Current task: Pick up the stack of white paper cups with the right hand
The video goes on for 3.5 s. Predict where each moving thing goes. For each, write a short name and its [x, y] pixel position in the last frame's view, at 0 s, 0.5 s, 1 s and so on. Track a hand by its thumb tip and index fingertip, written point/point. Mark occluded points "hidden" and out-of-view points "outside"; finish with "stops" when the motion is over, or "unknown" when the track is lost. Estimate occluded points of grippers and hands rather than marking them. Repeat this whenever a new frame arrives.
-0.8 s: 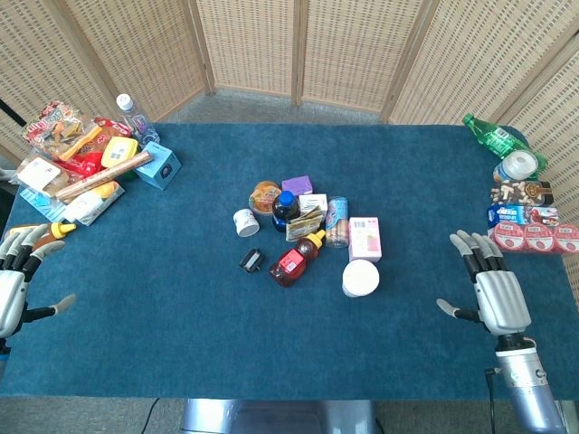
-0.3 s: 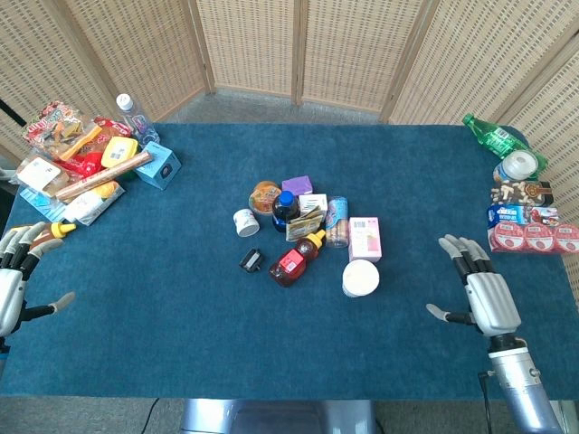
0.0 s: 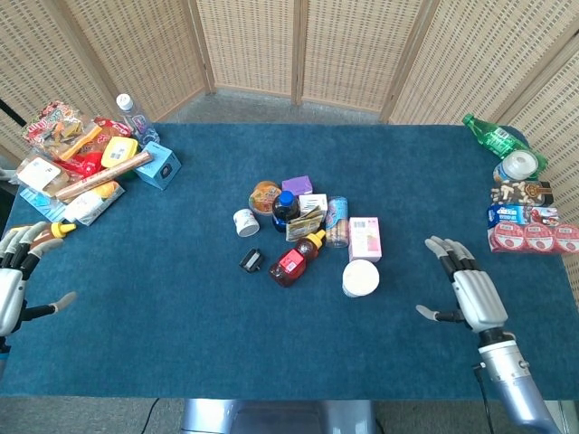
right robot hand: [417, 307]/[426, 241] [394, 309]/[397, 243] [374, 309]/[373, 244] [360, 306]/[359, 244] [349, 303]/[346, 241] [351, 300]/[351, 259] stops

